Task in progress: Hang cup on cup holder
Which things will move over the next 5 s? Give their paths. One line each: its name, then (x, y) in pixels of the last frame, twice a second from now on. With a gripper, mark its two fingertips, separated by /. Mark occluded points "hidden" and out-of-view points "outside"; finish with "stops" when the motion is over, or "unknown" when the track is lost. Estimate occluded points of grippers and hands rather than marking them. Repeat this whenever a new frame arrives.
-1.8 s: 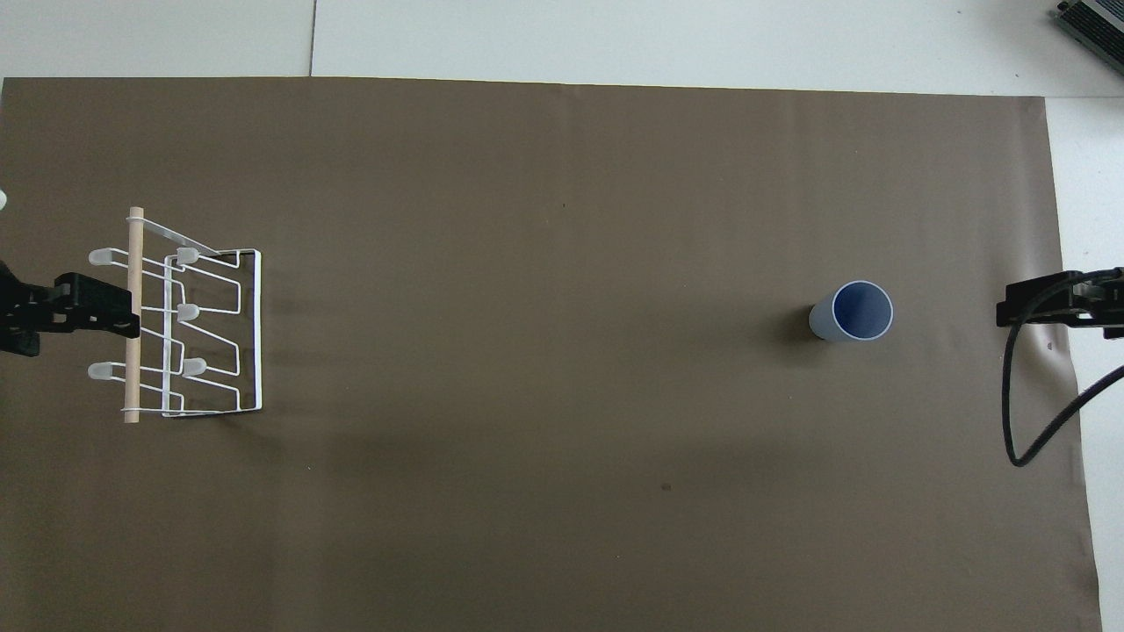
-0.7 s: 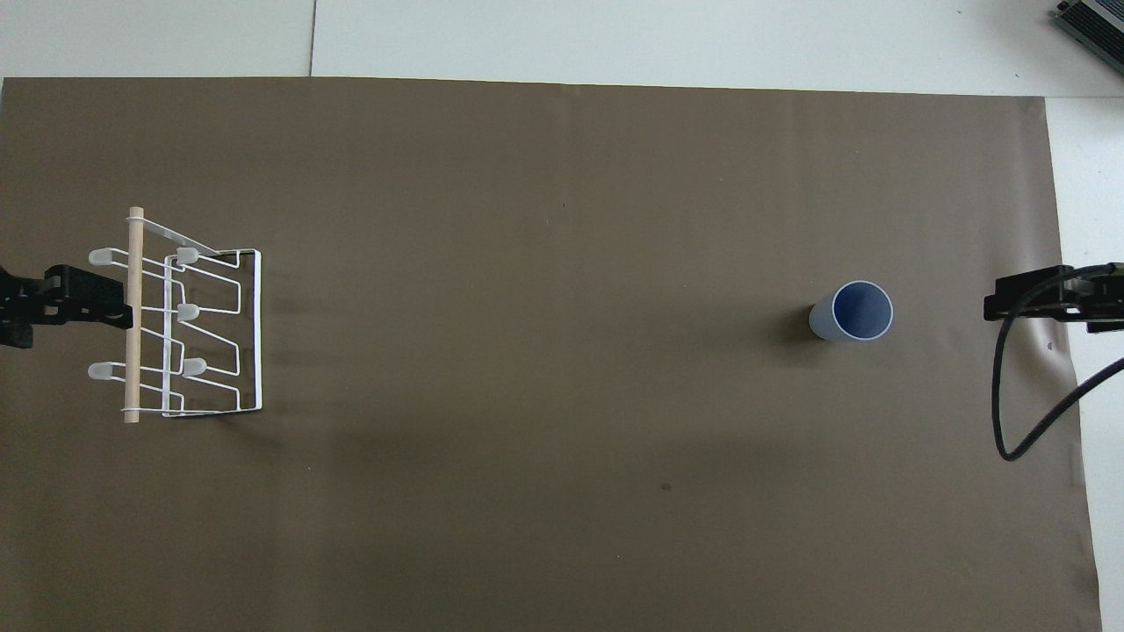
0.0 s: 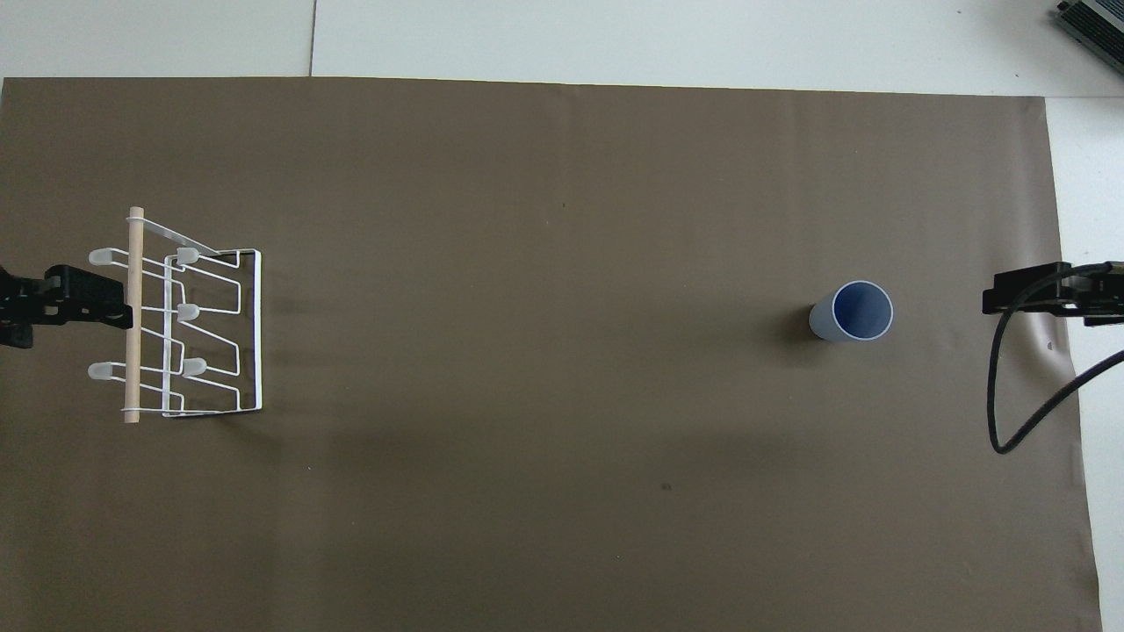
blue plastic cup: (852, 312) (852, 312) (852, 312) (854, 312) (858, 296) (813, 244) (724, 218) (650, 219) (559, 227) (497, 230) (496, 233)
robot's left gripper: (115, 321)/(18, 340) (115, 321)/(18, 340) (115, 321)/(19, 340) (115, 321)/(19, 340) (115, 321)/(18, 340) (115, 321)/(18, 340) (121, 314)/(25, 333) (205, 239)/(167, 310) (304, 258)/(292, 346) (305, 216)/(332, 309) (372, 219)/(413, 307)
robot's right gripper: (1038, 292)/(953, 293) (967, 286)/(898, 296) (927, 301)/(864, 311) (895, 313)/(873, 318) (884, 292)/(880, 292) (854, 240)/(851, 240) (757, 225)/(756, 224) (683, 237)/(682, 235) (586, 243)/(586, 240) (531, 255)/(530, 252) (528, 260)/(527, 258)

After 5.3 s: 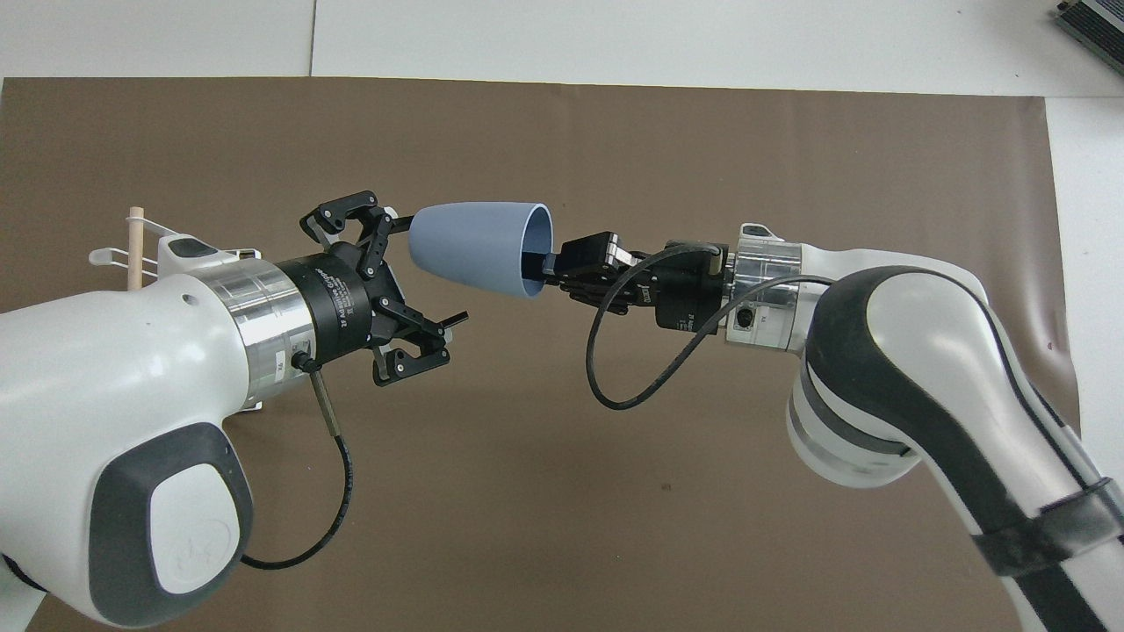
robot's left gripper: (415, 224)/(456, 313) (411, 220)/(450, 311) (354, 195)/(386, 293) (382, 213)/(413, 306) (425, 212)/(457, 306) (446, 215)/(476, 304) (450, 208)/(479, 298) (455, 209)/(481, 293) (463, 221)/(483, 289) stops
robot's right gripper: (518, 268)/(517, 266) (516, 266)/(515, 264) (515, 272)/(513, 271) (519, 274)/(518, 273) (521, 278)/(519, 276) (521, 278)/(519, 276) (521, 278)/(519, 276) (523, 275)/(521, 274) (528, 271)/(526, 270) (532, 280)/(518, 268) (552, 287)/(525, 263)

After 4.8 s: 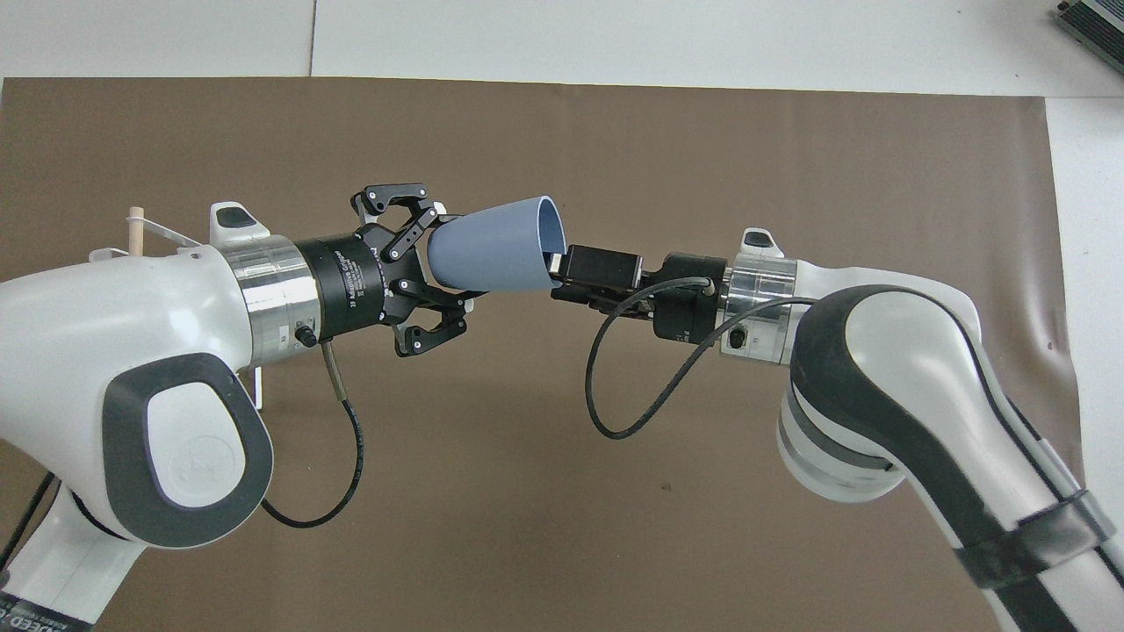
blue plastic cup: (499, 246) (488, 244) (266, 246) (208, 242) (168, 224) (176, 213) (170, 214) (173, 223) (175, 225) (186, 236) (202, 251)
robot's left gripper: (465, 221)/(483, 283) (399, 209)/(412, 271) (229, 197)/(212, 251) (158, 180)/(121, 226) (133, 157)/(90, 198) (146, 152)/(101, 186) (141, 155)/(94, 187) (151, 169)/(106, 200) (150, 170)/(107, 199) (155, 163)/(93, 205) (144, 160)/(77, 206)
robot's right gripper: (548, 287)/(521, 264) (570, 286)/(538, 267) (663, 270)/(622, 264) (801, 262)/(747, 270) (917, 260)/(844, 264) (1046, 259)/(958, 247) (1121, 299)/(1019, 286) (1113, 305)/(1011, 300) (1112, 308)/(1011, 302) (1099, 317)/(1000, 311) (1087, 313)/(989, 308)

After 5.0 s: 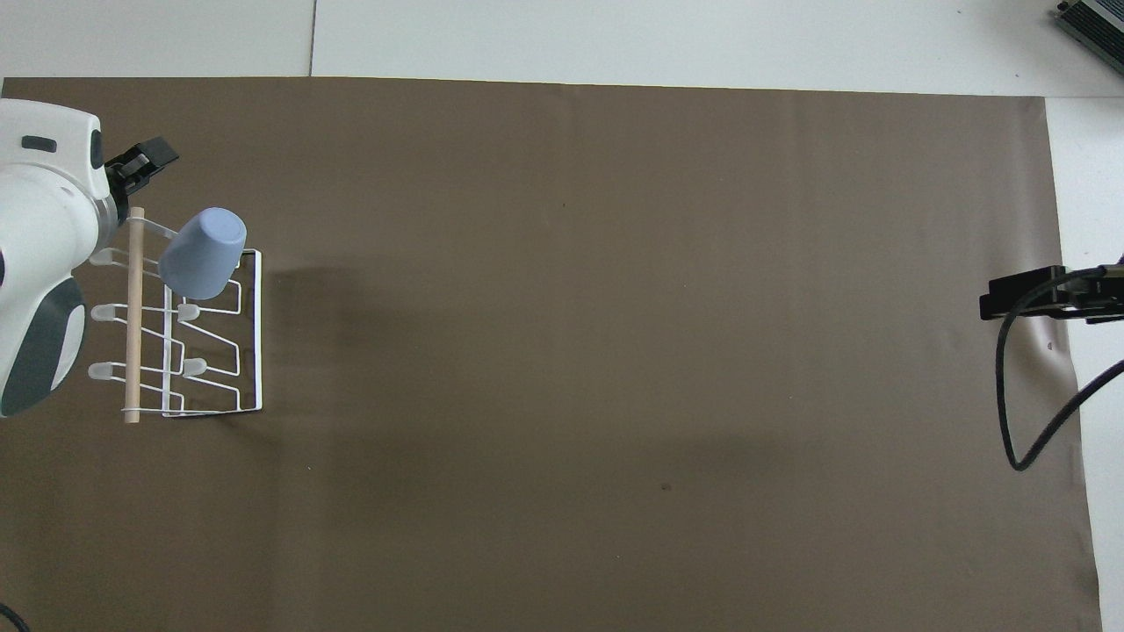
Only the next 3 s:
robot's left gripper: (141, 162)/(74, 208) (105, 195)/(22, 238) (73, 233)/outside (85, 273)/outside (109, 297)/(13, 328) (112, 308)/(15, 317) (121, 305)/(25, 305)
robot's right gripper: (1089, 313)/(990, 309) (1090, 321)/(991, 317) (1084, 323)/(986, 317) (1077, 327)/(980, 321) stops

